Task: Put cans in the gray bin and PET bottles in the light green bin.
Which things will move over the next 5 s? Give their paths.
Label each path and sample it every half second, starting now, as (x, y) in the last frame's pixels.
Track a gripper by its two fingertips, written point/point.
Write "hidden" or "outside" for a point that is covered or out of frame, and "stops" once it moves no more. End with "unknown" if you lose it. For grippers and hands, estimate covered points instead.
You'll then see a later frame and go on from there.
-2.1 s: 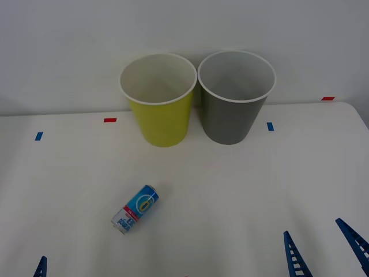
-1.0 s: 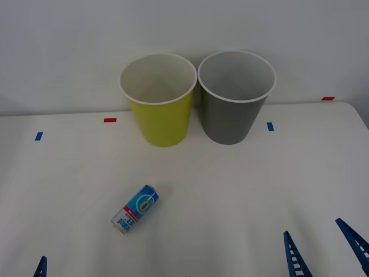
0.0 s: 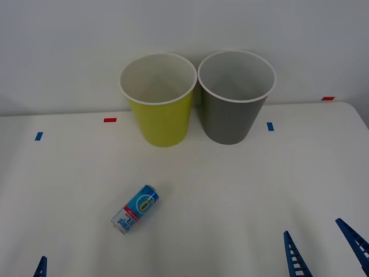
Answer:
robot's left gripper: (42, 260)/outside (53, 256)/(4, 248) (83, 250)/(42, 229) (106, 239)/(72, 211) (112, 232)/(80, 204) (113, 220)/(83, 192) (122, 212)/(95, 186) (138, 217)/(113, 188) (140, 217)/(115, 191) (138, 212)/(110, 190) (144, 215)/(116, 191)

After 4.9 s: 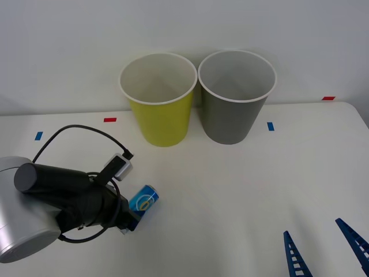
blue and white soda can: (135, 209) (135, 209) (135, 209) (135, 209) (135, 209) (135, 209) (136, 210) (139, 208) (140, 199) (144, 188) (145, 158)
robot's left gripper: (142, 213)/(114, 190) (155, 215)/(127, 193) (156, 214)/(128, 192) (150, 218)/(122, 199) (154, 217)/(126, 198) (157, 216)/(128, 197) (151, 212)/(135, 201) (145, 209)/(144, 208) (148, 195)/(148, 194) (153, 182)/(152, 182) (153, 152)/(153, 151)

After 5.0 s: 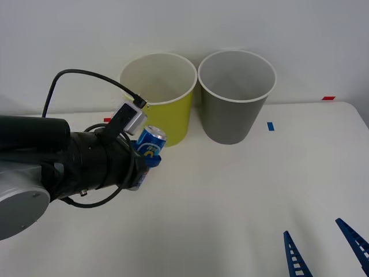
blue and white soda can: (145, 158) (132, 132) (112, 103) (98, 58) (104, 31) (132, 21) (167, 12) (203, 3) (227, 10) (244, 20) (249, 25)
robot's left gripper: (153, 152)/(153, 151) (144, 125)/(143, 125) (123, 96)/(122, 96) (114, 41)/(113, 40) (119, 21)/(118, 21) outside outside outside outside (252, 9)/(251, 9) (257, 15)/(256, 15)

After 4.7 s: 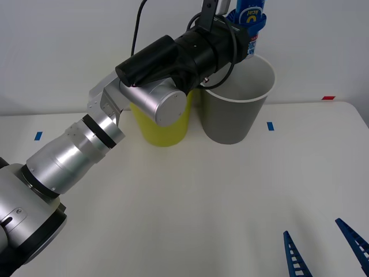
blue and white soda can: (247, 24) (250, 26) (249, 27) (243, 79) hidden hidden hidden hidden hidden hidden hidden
robot's left gripper: (256, 14)/(255, 13) (260, 16)/(259, 15) (257, 17)/(256, 17) (267, 22)/(241, 12) (267, 19)/(228, 7) (252, 19)/(212, 4) (211, 30)/(171, 13) (164, 53)/(124, 36) (113, 79)/(71, 66) (84, 112)/(41, 102) (77, 167)/(30, 158)

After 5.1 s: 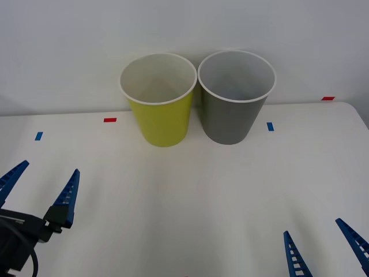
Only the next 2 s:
robot's left gripper: (74, 173)/(28, 165) (65, 203)/(15, 195) (57, 236)/(5, 230) (57, 254)/(3, 252) (57, 255)/(3, 252)

